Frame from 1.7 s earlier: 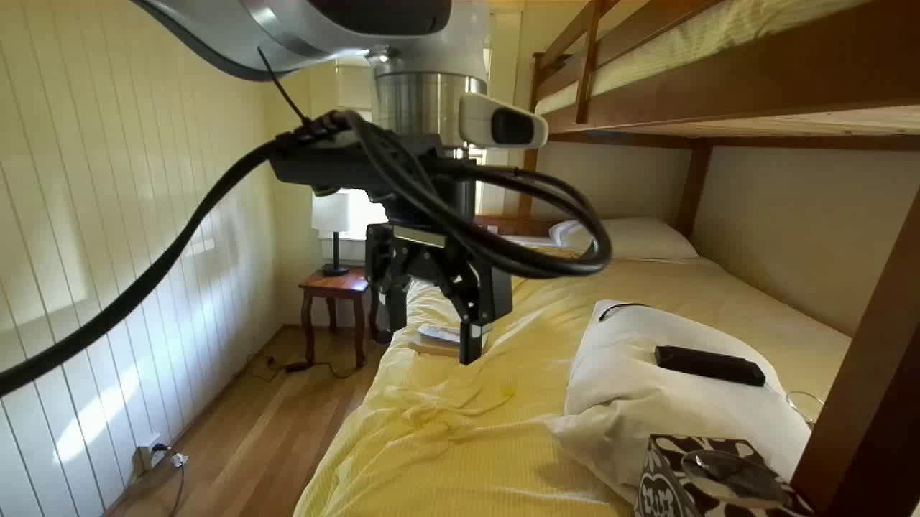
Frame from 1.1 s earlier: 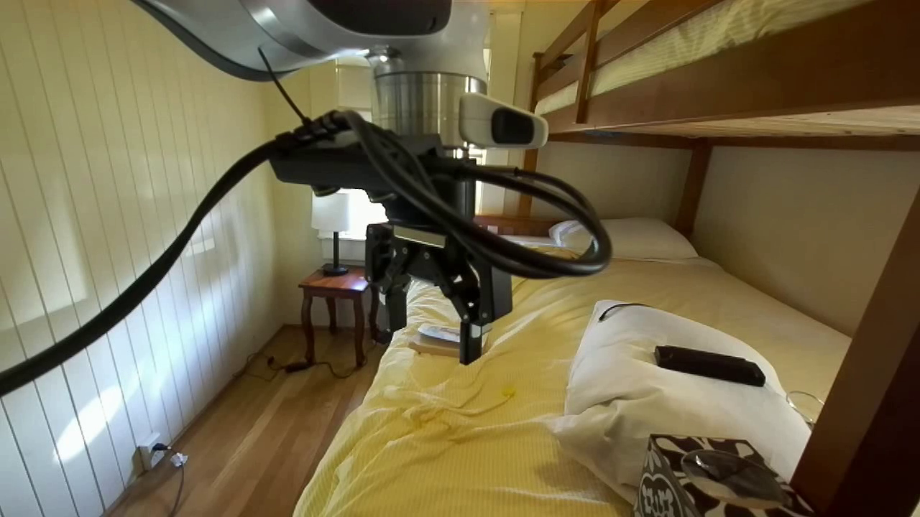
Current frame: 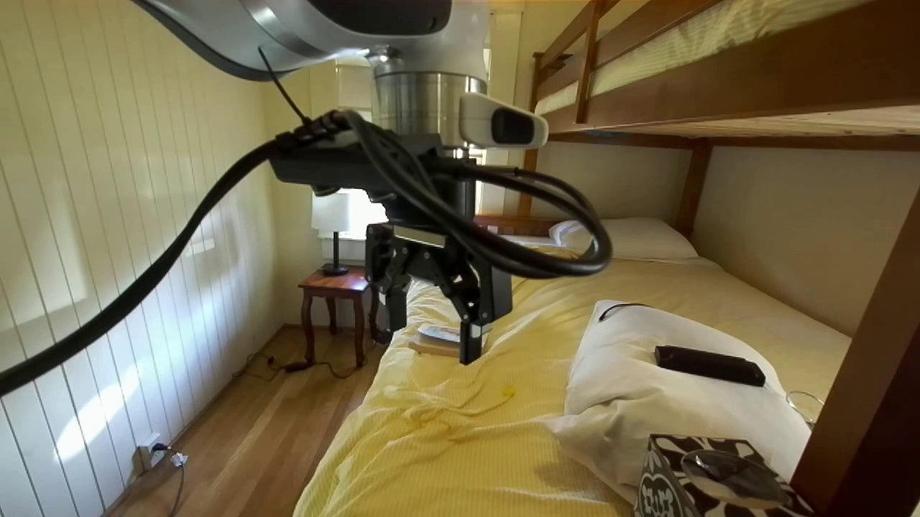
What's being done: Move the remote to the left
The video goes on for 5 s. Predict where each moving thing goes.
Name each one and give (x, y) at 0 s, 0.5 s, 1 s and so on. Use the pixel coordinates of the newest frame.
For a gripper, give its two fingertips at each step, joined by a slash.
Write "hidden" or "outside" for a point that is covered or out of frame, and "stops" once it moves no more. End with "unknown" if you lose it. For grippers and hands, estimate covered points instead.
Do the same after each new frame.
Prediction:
gripper: (474, 358)/(405, 330) (519, 286)/(466, 264) (597, 208)/(553, 195) (651, 205)/(605, 192) (669, 181)/(632, 169) (681, 148)/(652, 148) (649, 210)/(628, 206) (652, 212)/(631, 209) (609, 302)/(592, 287) (629, 335)/(610, 315) (630, 328)/(623, 305)

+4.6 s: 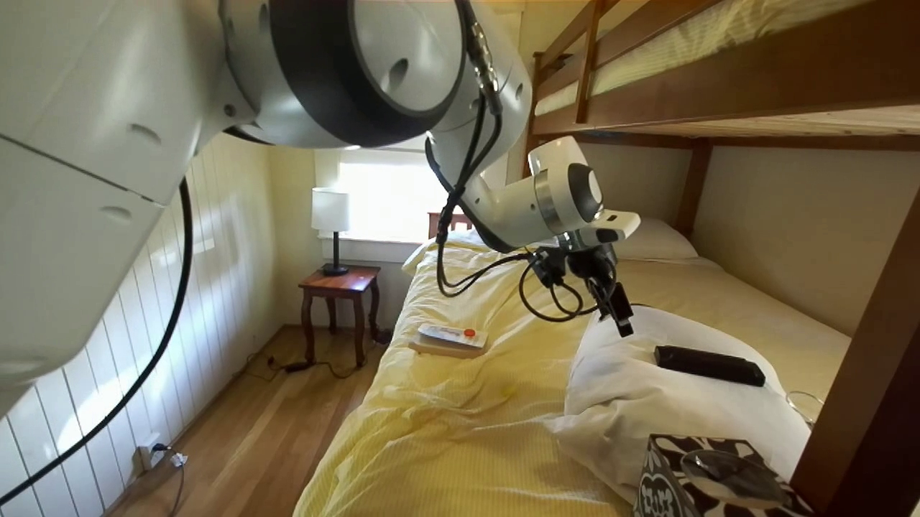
black remote control: (709, 365) (709, 365) (709, 365) (709, 365) (709, 365) (700, 359) (652, 320) (603, 282) (573, 285) (539, 301) (504, 317)
gripper: (628, 334)/(609, 314) (632, 331)/(628, 306) (662, 354)/(663, 329) (666, 357)/(665, 334) (680, 365)/(675, 342) (682, 370)/(678, 354) (663, 324)/(656, 310) (590, 282)/(578, 271) (565, 294)/(545, 286) (556, 301)/(537, 294) (485, 332)/(467, 325)

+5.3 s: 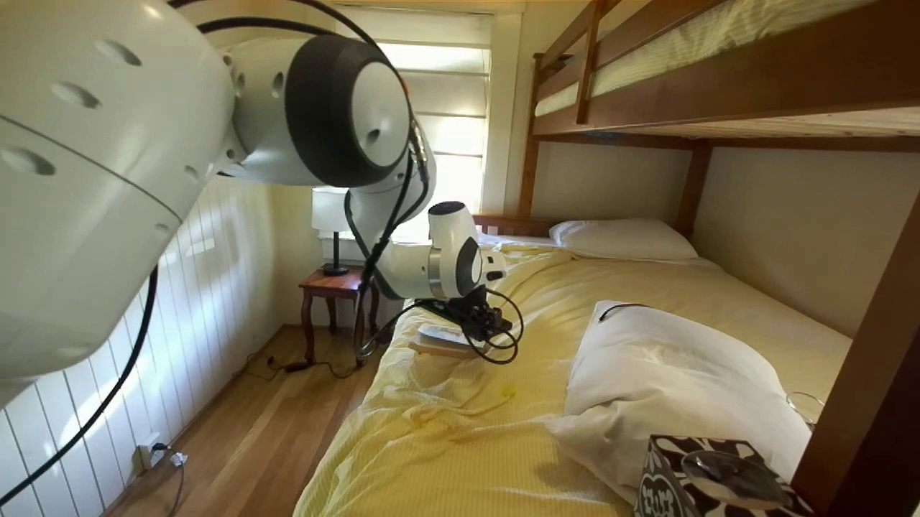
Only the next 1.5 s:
black remote control: (486, 326) (494, 325) (501, 327) (507, 345)
gripper: (489, 336)/(470, 328) (508, 333)/(487, 325) (514, 341)/(492, 335) (522, 354)/(498, 349)

